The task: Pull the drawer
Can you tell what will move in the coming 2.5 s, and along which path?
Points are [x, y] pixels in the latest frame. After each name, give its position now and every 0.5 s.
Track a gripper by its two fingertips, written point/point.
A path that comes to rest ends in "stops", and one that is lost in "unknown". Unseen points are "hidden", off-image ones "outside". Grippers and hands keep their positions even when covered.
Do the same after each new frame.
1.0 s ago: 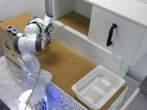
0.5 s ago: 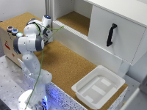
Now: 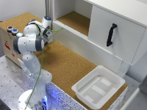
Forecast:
gripper: [45, 42]/[40, 38] [46, 43]/[40, 38] [45, 42]/[41, 39] [44, 42]/[43, 40] [44, 42]/[43, 41] [46, 43]/[45, 42]

